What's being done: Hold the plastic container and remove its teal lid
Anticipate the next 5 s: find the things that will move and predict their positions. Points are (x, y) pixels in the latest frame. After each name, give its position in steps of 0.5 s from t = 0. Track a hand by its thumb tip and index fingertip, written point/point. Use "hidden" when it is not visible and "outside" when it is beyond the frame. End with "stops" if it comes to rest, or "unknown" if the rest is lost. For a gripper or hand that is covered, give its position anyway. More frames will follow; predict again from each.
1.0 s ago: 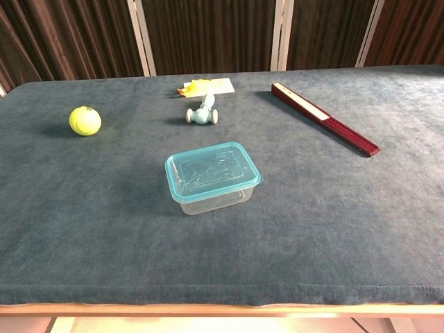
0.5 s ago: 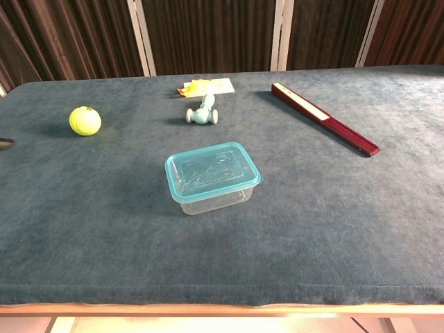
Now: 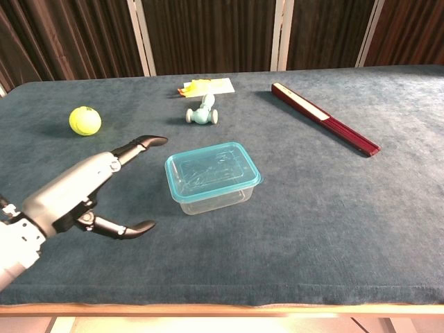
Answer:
clear plastic container: (214, 180) (214, 180) (214, 180) (214, 178) (214, 178) (228, 198) (238, 207) stops
teal plastic lid: (212, 171) (212, 171) (213, 171) (213, 170) (213, 171) (227, 191) (237, 200) stops
left robot hand: (155, 223)/(168, 140) (185, 210)/(192, 137) (198, 207)/(205, 138) (206, 204)/(212, 140) (207, 203)/(212, 142) (216, 227)/(228, 174) (223, 237)/(239, 182) (224, 238)/(241, 183) stops
right robot hand: outside outside outside outside outside outside (382, 204)/(343, 162) (324, 223)/(297, 193) (294, 229)/(276, 206) (284, 232)/(268, 210) (278, 234)/(262, 211)

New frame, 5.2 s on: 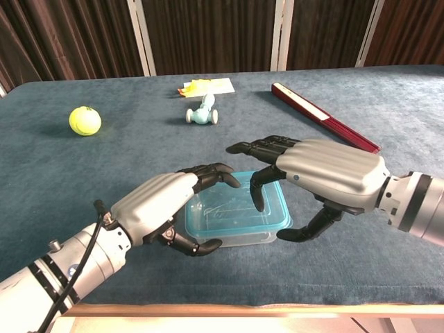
clear plastic container: (237, 210) (237, 210) (236, 208) (234, 207) (237, 207) (238, 207) (238, 207) (239, 209) (247, 218) stops
teal plastic lid: (237, 203) (237, 202) (236, 200) (233, 197) (235, 193) (236, 192) (234, 191) (233, 184) (251, 148) (311, 113) (336, 151)
left robot hand: (222, 241)/(240, 187) (221, 241)/(239, 187) (219, 241)/(237, 186) (216, 240)/(233, 186) (215, 242)/(234, 187) (214, 242)/(235, 187) (209, 235)/(232, 182) (202, 223)/(226, 168) (186, 198)/(207, 131) (133, 161)/(150, 90) (60, 163)/(76, 93)
right robot hand: (277, 234)/(261, 211) (278, 229)/(263, 205) (277, 220)/(262, 196) (271, 208)/(258, 184) (267, 196)/(257, 174) (265, 195)/(261, 176) (262, 192)/(265, 179) (260, 181)/(266, 174) (276, 156)/(283, 146) (330, 125)/(337, 117) (365, 170)/(340, 126)

